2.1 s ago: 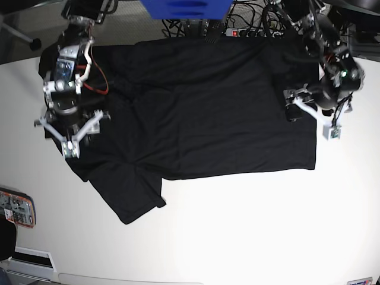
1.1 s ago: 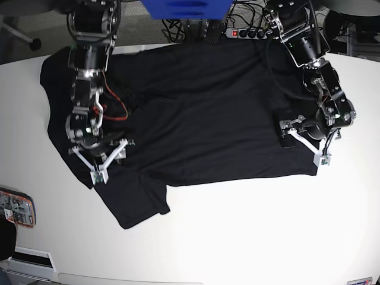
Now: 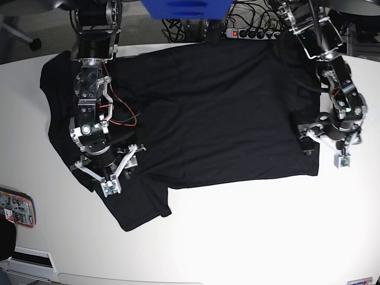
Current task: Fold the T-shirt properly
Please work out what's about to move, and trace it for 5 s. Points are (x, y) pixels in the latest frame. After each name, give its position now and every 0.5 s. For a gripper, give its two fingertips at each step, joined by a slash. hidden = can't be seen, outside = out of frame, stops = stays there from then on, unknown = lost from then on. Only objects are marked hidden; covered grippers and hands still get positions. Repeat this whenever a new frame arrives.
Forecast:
robot's left gripper: (336, 153)/(306, 157) (350, 162)/(320, 166) (346, 168)/(316, 170) (359, 173)/(331, 175) (352, 182)/(325, 183) (349, 181)/(324, 181) (333, 179)/(318, 182) (320, 176)/(305, 178) (308, 173)/(296, 174) (302, 173)/(301, 173) (303, 171)/(302, 171)
robot's right gripper: (118, 167)/(98, 170) (120, 167)/(100, 172) (120, 167)/(100, 171) (122, 158)/(101, 163) (122, 159)/(102, 163) (122, 159)/(101, 164) (121, 160)/(101, 164) (121, 154)/(101, 158) (121, 155)/(101, 160) (122, 151)/(102, 156) (123, 189)/(105, 193)

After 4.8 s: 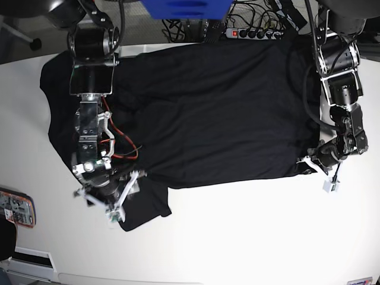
black T-shirt: (181, 119) (181, 119) (181, 119) (181, 119) (181, 120) (182, 120) (183, 123) (188, 133) (191, 144) (191, 162) (191, 172)
robot's left gripper: (302, 171)/(302, 171) (303, 171)/(302, 171) (302, 171)/(302, 171) (301, 171)/(301, 171) (302, 170)/(301, 170) (306, 176)/(306, 176) (309, 180)/(308, 180) (312, 199)/(312, 199) (314, 210)/(313, 210) (314, 212)/(313, 212) (315, 219)/(314, 219)
robot's right gripper: (119, 191)/(99, 194) (129, 191)/(111, 194) (117, 205)/(100, 205) (116, 191)/(102, 191) (117, 189)/(116, 189) (113, 190)/(112, 190) (113, 190)/(112, 190) (112, 196)/(111, 196) (106, 221)/(105, 221) (98, 239)/(97, 239) (97, 241)/(96, 241)

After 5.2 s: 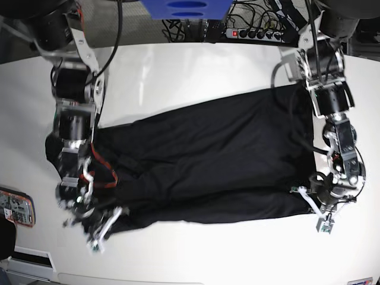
black T-shirt: (191, 166) (189, 162) (186, 156) (185, 152) (184, 150) stops
robot's left gripper: (312, 214)/(312, 214) (312, 194)/(311, 194) (311, 173)/(310, 173) (311, 149)/(310, 149) (309, 136)/(308, 136) (308, 133)/(307, 133) (307, 128)/(306, 128) (307, 125)/(306, 125) (311, 119)/(302, 118) (316, 128)/(301, 125) (294, 131)/(280, 129)
robot's right gripper: (99, 227)/(99, 227) (99, 206)/(98, 207) (89, 194)/(89, 195) (86, 204)/(86, 204) (77, 190)/(76, 190) (77, 173)/(76, 173) (67, 178)/(66, 178) (68, 165)/(67, 165) (73, 156)/(65, 156) (66, 171)/(55, 171) (72, 173)/(61, 173)

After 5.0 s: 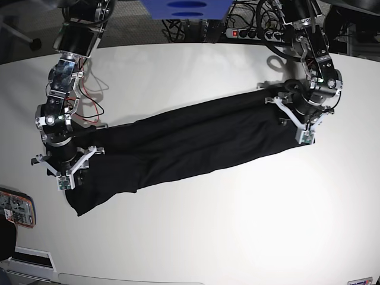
robot's left gripper: (295, 131)/(282, 129) (296, 142)/(284, 141) (299, 161)/(287, 159) (305, 168)/(291, 164) (317, 158)/(303, 156) (334, 138)/(325, 139) (340, 136)/(332, 138) (327, 133)/(319, 136) (322, 132)/(314, 134) (331, 132)/(322, 134) (307, 135)/(301, 136)
robot's right gripper: (73, 173)/(62, 173) (71, 173)/(60, 174) (70, 176)/(58, 176) (75, 180)/(63, 181) (125, 141)/(113, 145) (125, 143)/(113, 147) (124, 143)/(112, 147) (124, 144)/(112, 147) (123, 144)/(112, 147) (124, 136)/(112, 140) (117, 135)/(105, 139)

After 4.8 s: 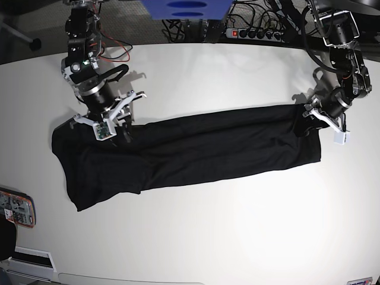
black T-shirt: (179, 154) (196, 151) (205, 150) (201, 149) (198, 149) stops
robot's left gripper: (308, 135)/(300, 136) (307, 136)/(307, 136) (357, 143)/(357, 143) (315, 150)/(314, 150) (275, 154)/(274, 154) (259, 160)/(258, 159) (252, 161)/(251, 161) (242, 169)/(212, 152) (261, 155)/(228, 138) (273, 157)/(245, 151) (248, 176)/(220, 167)
robot's right gripper: (120, 134)/(108, 138) (116, 135)/(104, 138) (117, 127)/(105, 130) stops

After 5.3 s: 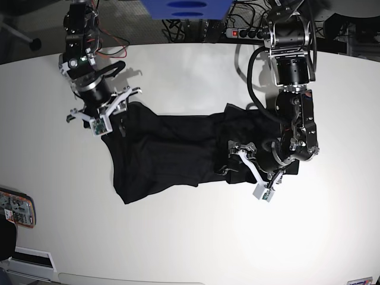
black T-shirt: (195, 149) (195, 149) (195, 149) (195, 149) (195, 149) (195, 149) (197, 148) (198, 146) (198, 143) (185, 146) (167, 150)
robot's left gripper: (247, 186)/(220, 177) (262, 192)/(229, 176) (272, 170)/(236, 148) (275, 172)/(234, 146) (336, 164)/(294, 153) (359, 154)/(319, 148) (359, 154)/(318, 148) (358, 154)/(318, 148) (359, 156)/(318, 150) (357, 156)/(316, 150) (353, 154)/(312, 148)
robot's right gripper: (117, 128)/(105, 131) (99, 157)/(82, 163) (72, 158)/(56, 160) (91, 146)/(75, 146) (114, 142)/(101, 141) (124, 144)/(112, 142) (146, 145)/(134, 144) (147, 140)/(146, 140) (148, 143)/(146, 143) (126, 144)/(125, 144) (92, 157)/(90, 157)

